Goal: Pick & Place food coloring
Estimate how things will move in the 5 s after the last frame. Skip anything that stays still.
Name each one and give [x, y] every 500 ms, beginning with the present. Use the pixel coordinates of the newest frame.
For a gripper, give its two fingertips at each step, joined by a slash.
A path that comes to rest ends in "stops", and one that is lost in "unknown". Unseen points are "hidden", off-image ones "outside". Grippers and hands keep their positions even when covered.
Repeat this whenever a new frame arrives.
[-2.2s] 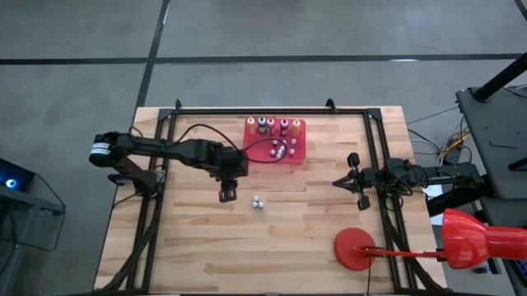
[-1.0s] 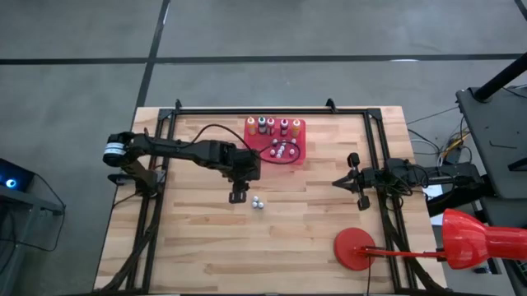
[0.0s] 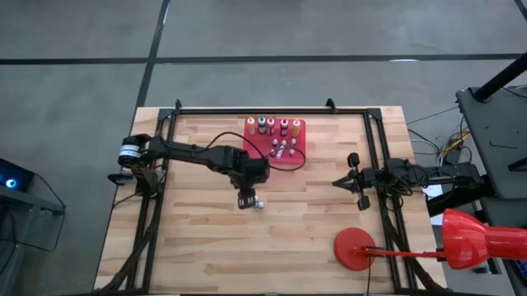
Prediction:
robot's left gripper: [253, 187]/[253, 195] [253, 185]/[255, 196] [257, 188]/[257, 199] [258, 188]/[257, 198] [260, 191]/[259, 200] stops

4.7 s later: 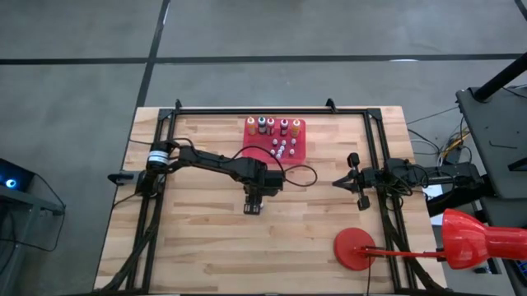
robot's left gripper: [260, 194]/[260, 200] [260, 196]/[260, 201] [260, 198]/[260, 201] [261, 195]/[260, 196] [257, 170]/[256, 172] [255, 149]/[255, 151] [257, 135]/[258, 136] [263, 133]/[265, 133] [268, 136]/[269, 136] [268, 138]/[269, 139] [268, 141]/[270, 141]

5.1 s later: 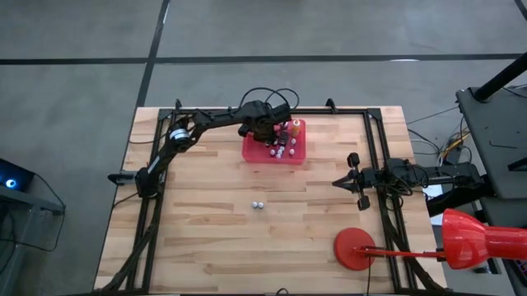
robot's left gripper: [268, 141]/[270, 141] [269, 141]/[271, 142] [268, 142]/[269, 143] [268, 142]/[270, 142] [267, 143]/[269, 144] [267, 142]/[269, 143] [266, 142]/[272, 145] [267, 140]/[272, 143] [267, 141]/[272, 144] [268, 163]/[272, 168] [260, 176]/[262, 183]

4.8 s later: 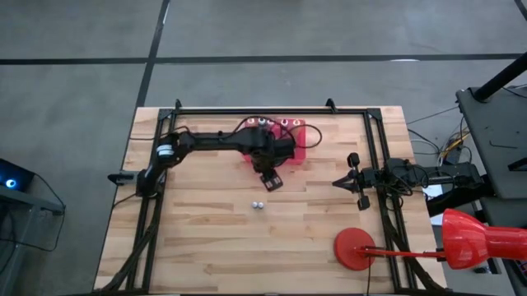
robot's left gripper: [267, 172]/[269, 178] [249, 181]/[251, 188] [245, 189]/[246, 195] [255, 192]/[254, 200] [256, 194]/[256, 201] [257, 200]/[257, 207] [258, 201]/[257, 208] [258, 202]/[258, 208] [259, 202]/[258, 207] [258, 202]/[258, 205] [260, 181]/[260, 183]

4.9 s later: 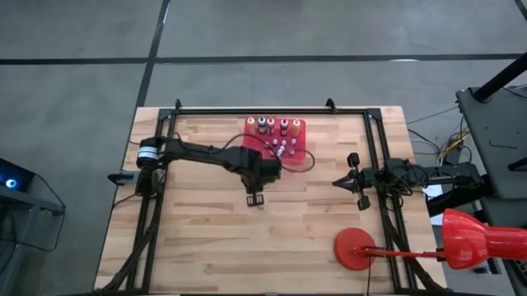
robot's left gripper: [260, 186]/[260, 188] [259, 172]/[259, 174] [258, 169]/[259, 170] [256, 148]/[257, 150] [255, 138]/[257, 140] [254, 136]/[256, 137] [257, 139]/[259, 140] [259, 140]/[260, 141] stops

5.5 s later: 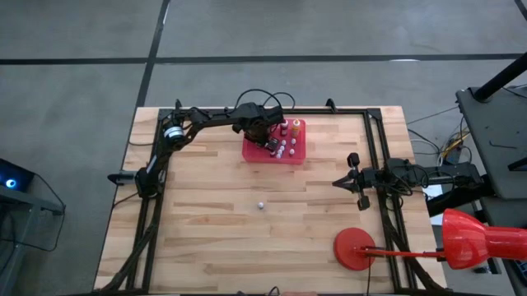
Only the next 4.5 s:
robot's left gripper: [259, 141]/[262, 143] [258, 141]/[264, 144] [258, 141]/[263, 145] [255, 140]/[261, 144] [256, 144]/[261, 149] [263, 153]/[267, 159] [266, 168]/[269, 175] [265, 189]/[267, 197] [262, 198]/[264, 206] [264, 204]/[266, 211]

